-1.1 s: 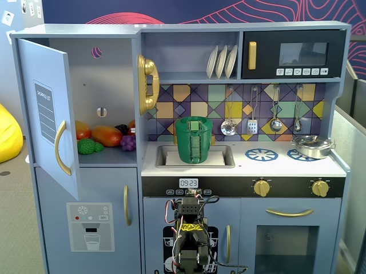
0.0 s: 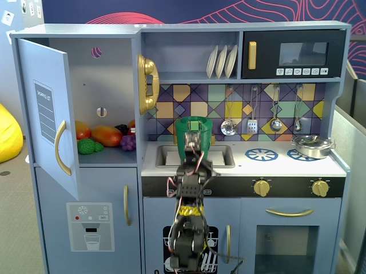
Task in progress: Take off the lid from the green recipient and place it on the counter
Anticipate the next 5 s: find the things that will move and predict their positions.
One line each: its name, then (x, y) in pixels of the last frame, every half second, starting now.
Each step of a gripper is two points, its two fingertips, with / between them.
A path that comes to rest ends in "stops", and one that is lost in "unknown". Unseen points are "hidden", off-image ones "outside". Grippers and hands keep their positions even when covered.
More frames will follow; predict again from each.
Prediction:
green lid: (194, 124) (194, 124) (194, 124) (194, 124) (194, 122) (220, 116) (250, 128) (259, 145) (260, 158) stops
black gripper: (190, 162)/(200, 162) (190, 140)/(202, 140) (190, 126)/(203, 126) (190, 125)/(201, 124) (190, 123)/(199, 122) (212, 119)/(222, 118) (239, 131)/(249, 132) (248, 146)/(258, 148) (249, 157)/(259, 159) (232, 155)/(243, 154) (215, 163)/(226, 161)

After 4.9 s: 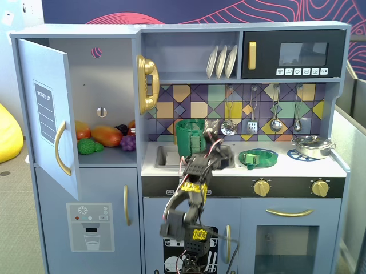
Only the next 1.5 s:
black gripper: (219, 153)/(230, 151) (202, 199)/(210, 198) (191, 223)/(196, 223) (191, 221)/(195, 221)

